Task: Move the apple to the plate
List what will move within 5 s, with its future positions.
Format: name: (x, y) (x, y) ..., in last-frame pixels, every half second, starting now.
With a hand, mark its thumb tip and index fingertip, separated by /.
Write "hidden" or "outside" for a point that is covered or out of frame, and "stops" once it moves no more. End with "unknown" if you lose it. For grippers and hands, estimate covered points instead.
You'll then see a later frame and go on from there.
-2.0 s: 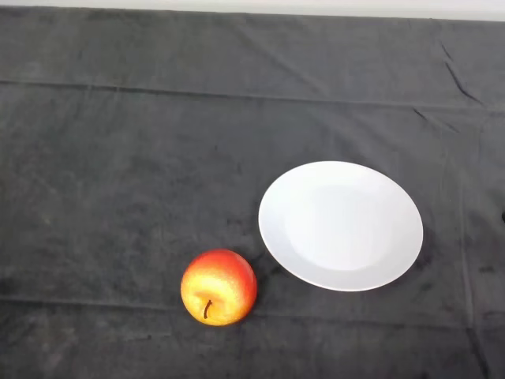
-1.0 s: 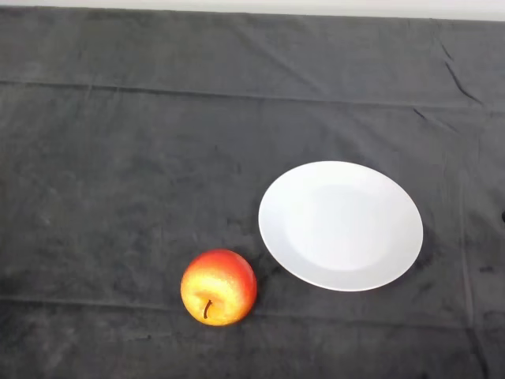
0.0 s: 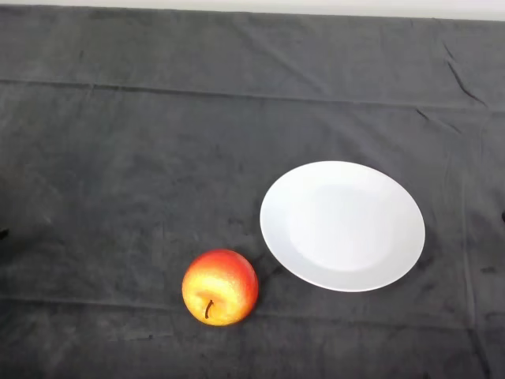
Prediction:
red and yellow apple: (219, 287) (219, 287) (219, 287) (219, 287) (219, 287) (219, 287) (219, 287) (215, 286) (214, 275) (211, 268) (225, 236)
left black robot hand: (8, 231)/(0, 83) (69, 201)/(0, 47) (129, 217)/(30, 49) (176, 230)/(96, 51) (228, 242)/(166, 51) (266, 293)/(234, 92) (264, 326)/(252, 122) (239, 351)/(245, 168) (241, 325)/(263, 223) (240, 317)/(263, 245) (256, 281)/(272, 206)

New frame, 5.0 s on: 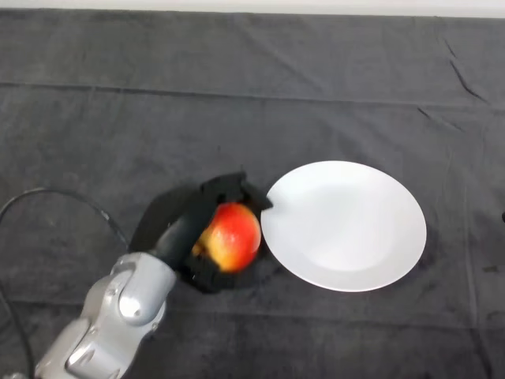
red and yellow apple: (225, 236) (259, 186) (305, 195) (317, 220) (322, 222) (320, 226) (331, 231) (337, 223) (336, 220) (339, 226) (339, 226)
left black robot hand: (256, 281)/(272, 206) (291, 232)/(305, 151) (335, 242)/(353, 163) (344, 268)/(366, 193) (344, 277)/(348, 130) (330, 241)/(328, 66) (271, 195)/(228, 0) (155, 189)/(46, 0) (47, 181)/(0, 16) outside outside

